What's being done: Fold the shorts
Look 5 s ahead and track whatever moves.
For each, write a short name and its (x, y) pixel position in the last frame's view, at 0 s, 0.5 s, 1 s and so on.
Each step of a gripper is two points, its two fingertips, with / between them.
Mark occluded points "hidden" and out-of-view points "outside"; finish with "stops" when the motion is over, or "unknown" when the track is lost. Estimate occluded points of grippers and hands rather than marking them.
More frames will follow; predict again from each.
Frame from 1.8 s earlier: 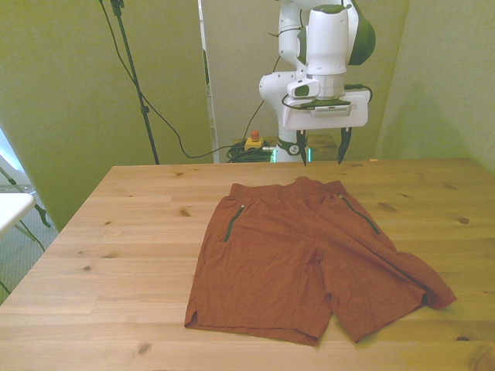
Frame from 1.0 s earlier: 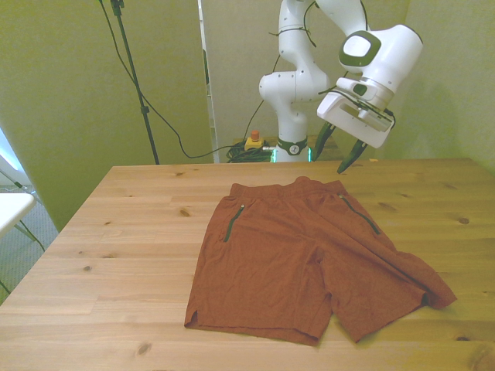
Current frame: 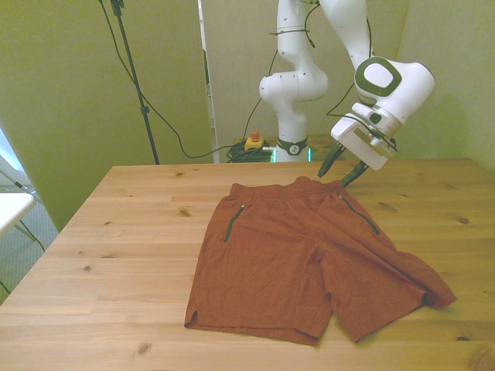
rust-brown shorts: (305, 264) (305, 264) (305, 264) (306, 262) (307, 260) (306, 258) (295, 257) (284, 257) (280, 257) stops
gripper: (322, 174)/(339, 185) (323, 177)/(338, 186) (326, 181)/(334, 186) (331, 182)/(331, 182) (329, 164)/(329, 164) (318, 146)/(318, 146) (263, 152)/(263, 152) (230, 172)/(230, 172) (223, 189)/(227, 189) (216, 180)/(231, 182) (263, 171)/(289, 174)

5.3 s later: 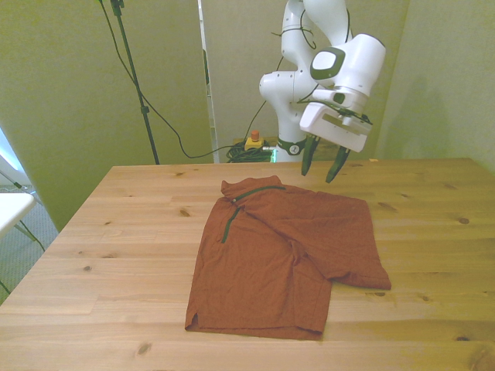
rust-brown shorts: (279, 257) (279, 257) (279, 257) (279, 257) (279, 257) (279, 257) (279, 257) (277, 259) (275, 261) (264, 265) (259, 267)
gripper: (307, 173)/(329, 179) (332, 183)/(348, 192) (335, 191)/(351, 199) (342, 198)/(358, 205) (347, 203)/(364, 210) (350, 207)/(363, 212) (352, 210)/(358, 213) (353, 212)/(353, 212) (313, 198)/(313, 198) (263, 227)/(263, 227) (232, 246)/(232, 246)

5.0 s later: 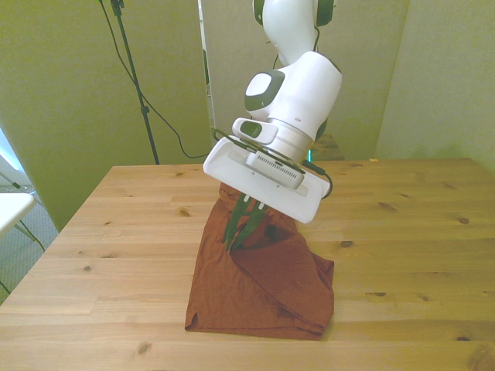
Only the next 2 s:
rust-brown shorts: (259, 267) (257, 267) (249, 270) stops
gripper: (232, 246)/(232, 246) (193, 270)/(193, 270) (154, 283)/(157, 285) (182, 284)/(206, 294) (275, 231)/(314, 233)

